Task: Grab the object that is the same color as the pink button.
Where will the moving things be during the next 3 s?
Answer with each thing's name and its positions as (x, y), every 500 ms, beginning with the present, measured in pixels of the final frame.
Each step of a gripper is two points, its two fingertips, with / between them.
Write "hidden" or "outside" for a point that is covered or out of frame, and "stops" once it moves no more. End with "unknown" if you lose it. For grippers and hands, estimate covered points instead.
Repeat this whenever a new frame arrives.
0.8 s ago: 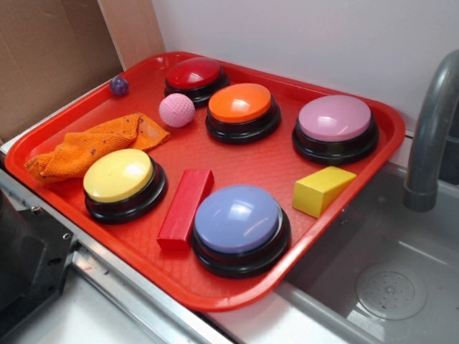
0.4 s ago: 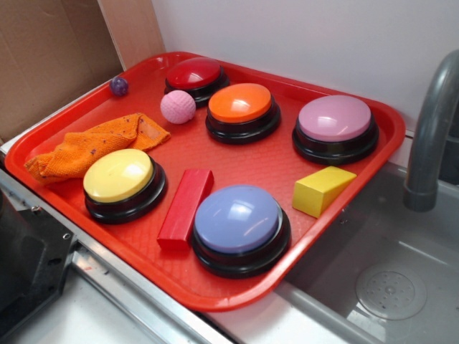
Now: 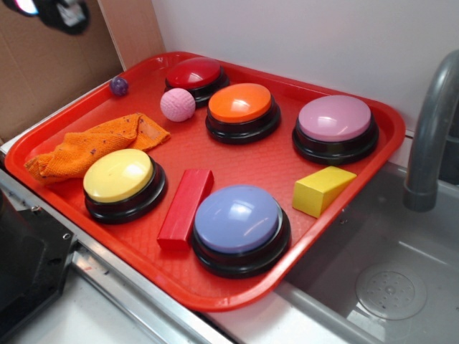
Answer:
pink dimpled ball: (178, 105) (179, 105) (179, 105) (180, 105) (181, 105) (163, 83) (144, 61)
robot's right gripper: (40, 12)/(77, 24) (98, 57)/(138, 67) (124, 91)/(166, 91) (153, 104)/(192, 101) (162, 107)/(191, 103) (165, 109)/(187, 107) (132, 64)/(154, 71)

